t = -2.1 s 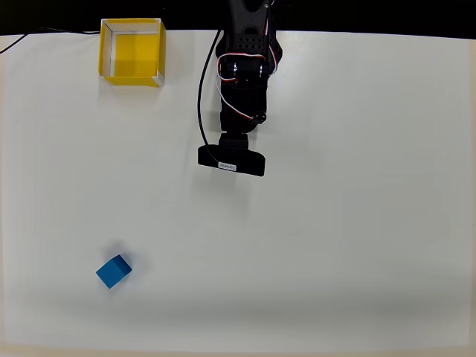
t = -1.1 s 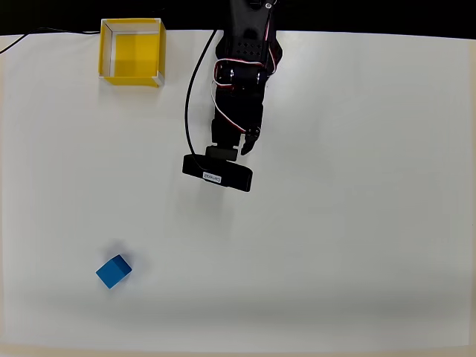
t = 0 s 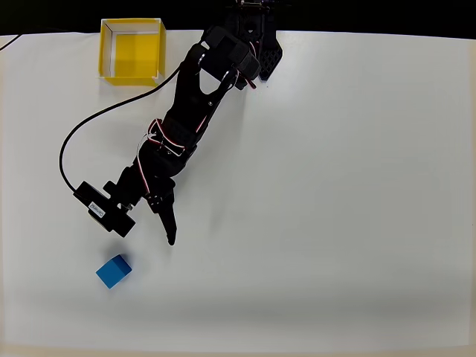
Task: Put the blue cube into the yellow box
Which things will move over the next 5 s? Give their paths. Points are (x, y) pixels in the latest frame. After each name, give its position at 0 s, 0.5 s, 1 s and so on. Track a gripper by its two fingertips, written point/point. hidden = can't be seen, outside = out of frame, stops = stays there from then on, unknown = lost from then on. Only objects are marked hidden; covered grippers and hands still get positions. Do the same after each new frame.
blue cube: (114, 271) (114, 271) (114, 271) (114, 271) (111, 271) (108, 271) (107, 272) (106, 270) (100, 253) (78, 181) (55, 109)
gripper: (125, 219)/(164, 249) (113, 243)/(152, 270) (101, 259)/(143, 285) (104, 261)/(146, 286) (99, 266)/(133, 287) (97, 269)/(117, 281) (96, 270)/(112, 281) (98, 268)/(114, 279) (95, 262)/(111, 274) (55, 214)/(69, 230) (44, 103)/(49, 123)

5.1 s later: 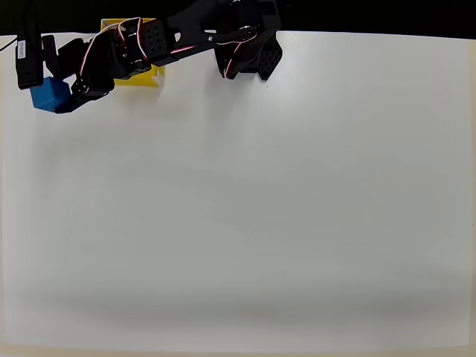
blue cube: (51, 94) (75, 73) (99, 52) (120, 41) (132, 45) (136, 47) (131, 48) stops
gripper: (49, 88)/(52, 108) (81, 47)/(80, 67) (105, 29)/(103, 49) (124, 35)/(122, 55) (144, 40)/(142, 59) (145, 40)/(142, 59) (139, 38)/(135, 61) (133, 31)/(131, 44) (133, 24)/(133, 24) (154, 89)/(154, 89) (198, 136)/(198, 136)

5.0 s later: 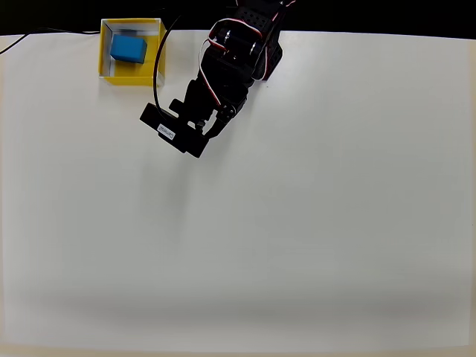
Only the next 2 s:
gripper: (198, 136)/(198, 136) (235, 142)/(235, 142) (237, 132)/(237, 132) stops

